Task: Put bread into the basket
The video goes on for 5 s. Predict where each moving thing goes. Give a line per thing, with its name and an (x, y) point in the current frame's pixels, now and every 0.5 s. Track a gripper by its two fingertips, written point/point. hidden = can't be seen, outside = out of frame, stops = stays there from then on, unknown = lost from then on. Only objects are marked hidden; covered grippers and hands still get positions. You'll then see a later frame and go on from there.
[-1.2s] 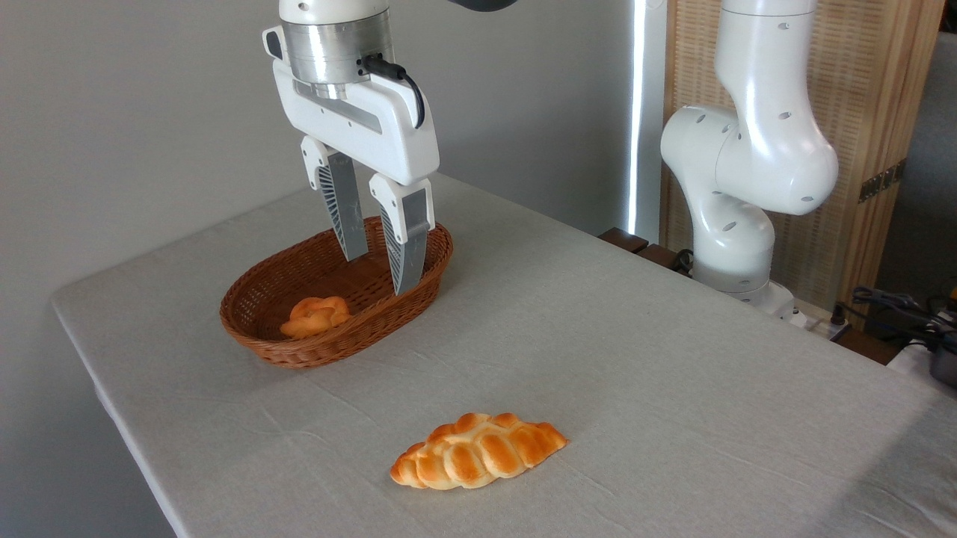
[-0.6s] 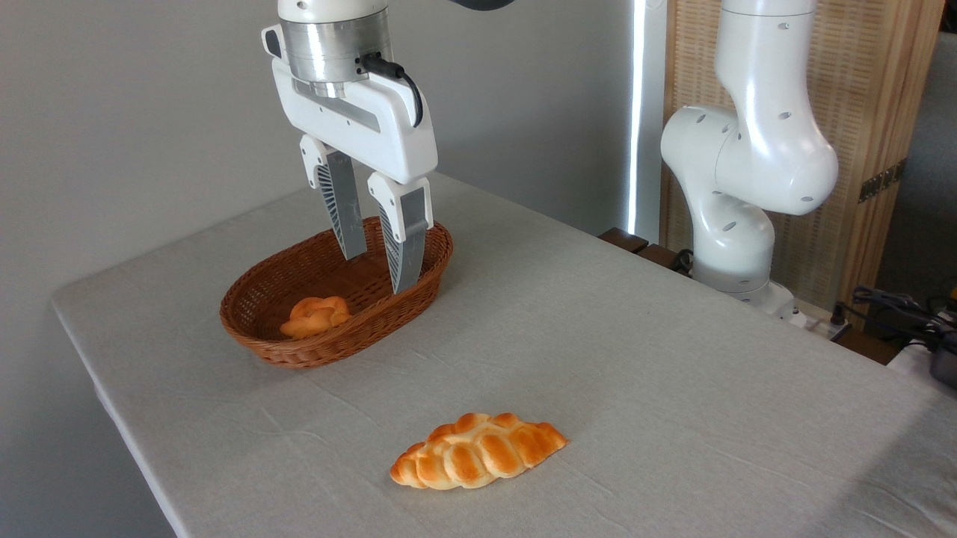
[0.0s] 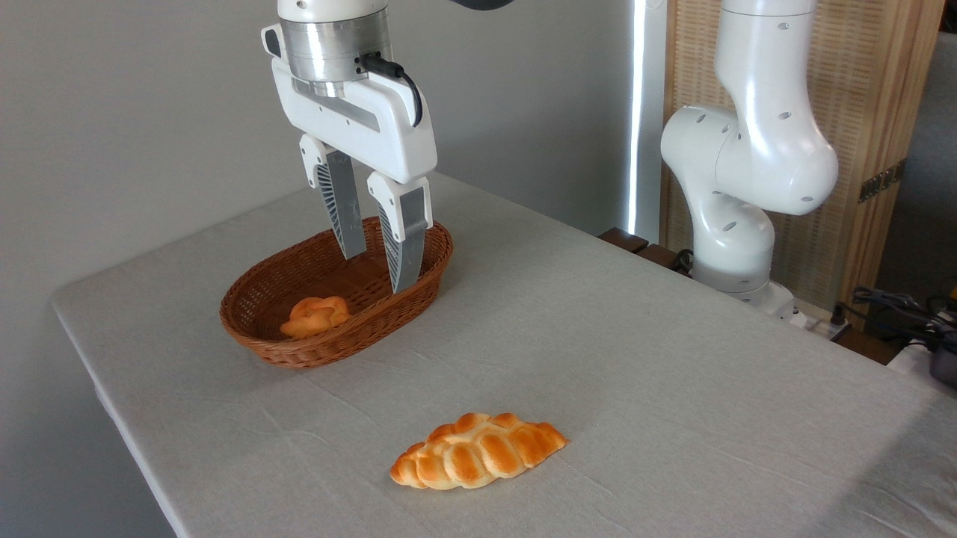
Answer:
long braided bread: (478, 451) (478, 451) (478, 451) (478, 451) (476, 446) (471, 436) (456, 418) (421, 379) (387, 341) (347, 276) (334, 259)
robot gripper: (356, 257)/(402, 290) (356, 257)/(402, 290) (356, 257)/(402, 291) (409, 351)/(452, 397) (449, 428)/(481, 470) (460, 455)/(476, 479) (443, 434)/(455, 454) (409, 390)/(419, 407) (375, 346)/(383, 361) (335, 280)/(342, 291) (308, 250)/(321, 271)

